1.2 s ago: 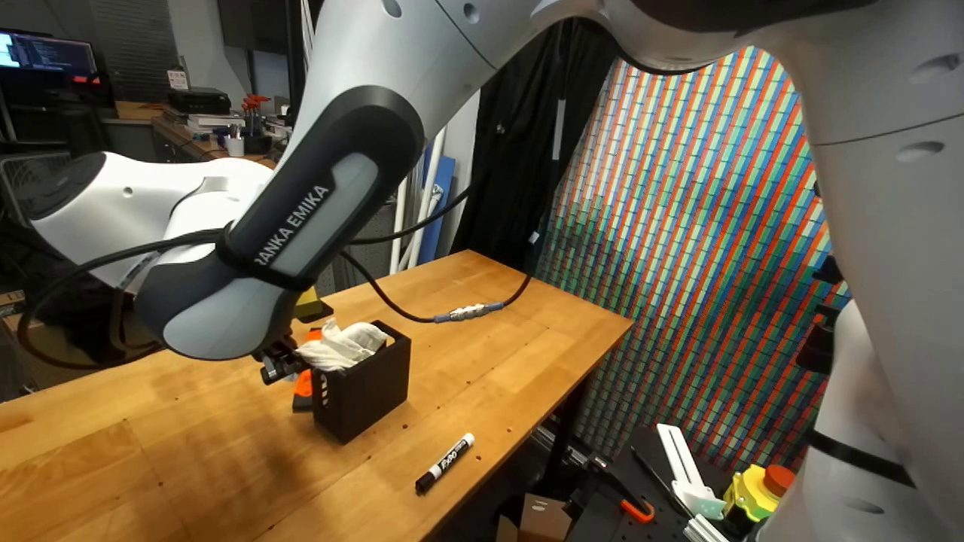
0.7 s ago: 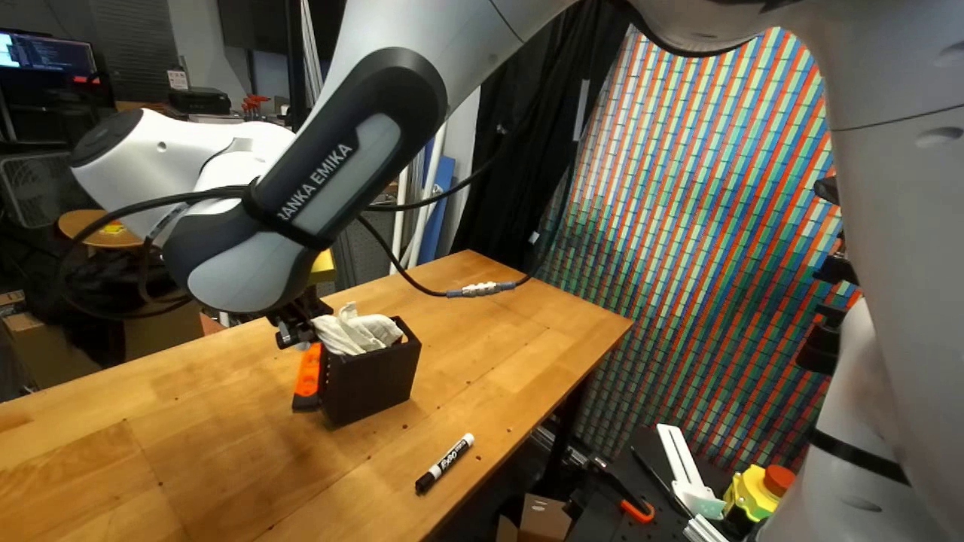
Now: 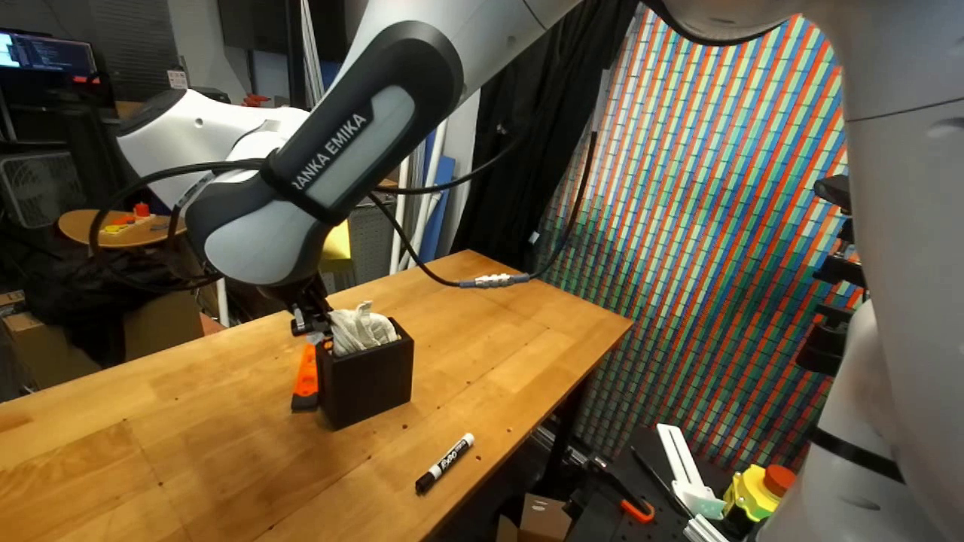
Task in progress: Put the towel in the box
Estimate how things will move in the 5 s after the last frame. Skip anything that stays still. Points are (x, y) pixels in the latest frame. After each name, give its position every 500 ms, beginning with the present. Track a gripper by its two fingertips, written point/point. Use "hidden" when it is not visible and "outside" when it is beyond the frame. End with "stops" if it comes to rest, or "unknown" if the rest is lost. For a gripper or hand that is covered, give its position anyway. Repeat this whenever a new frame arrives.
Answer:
white towel: (361, 340) (366, 343) (373, 350) (376, 358) (379, 364) (382, 368) (385, 371) (386, 376) hidden hidden hidden
black box with honeycomb side: (366, 373) (366, 375) (369, 375) (372, 379) (376, 381) (379, 382) (382, 382) (383, 385) (377, 392) stops
gripper: (332, 325)/(332, 330) (353, 325)/(353, 330) (356, 348)/(353, 352) (363, 363)/(360, 367) (361, 363)/(358, 367) (362, 363)/(358, 367) (379, 366)/(375, 369) (384, 372)/(380, 375) (382, 390)/(376, 393) (380, 396)/(375, 398) (389, 391)/(370, 398)

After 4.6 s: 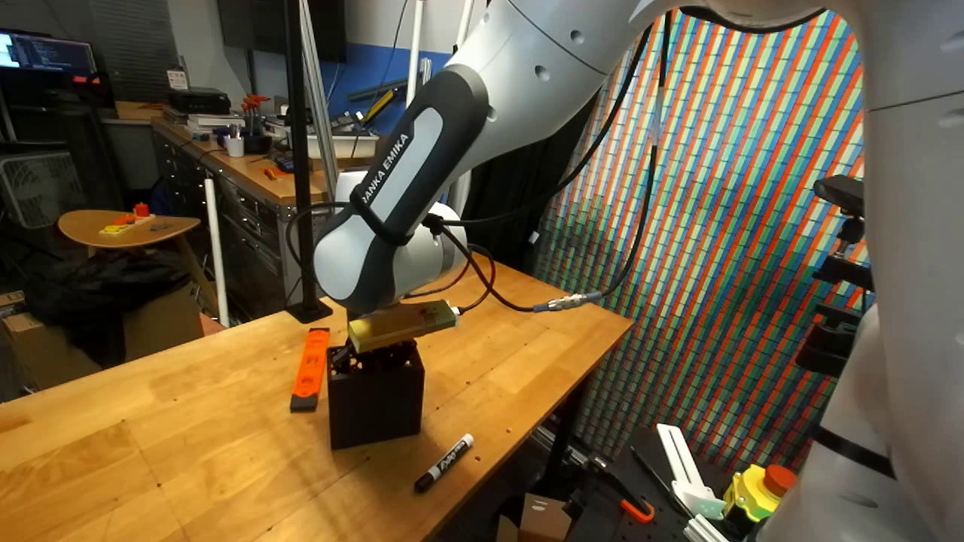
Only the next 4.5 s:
gripper: (380, 396)/(375, 398) (393, 387)/(368, 398) (401, 366)/(359, 389) (401, 348)/(359, 374) (385, 351)/(371, 360) (381, 371)/(380, 371) (378, 395)/(377, 396) (378, 403)/(376, 404) (372, 389)/(368, 391) (364, 332)/(362, 334)

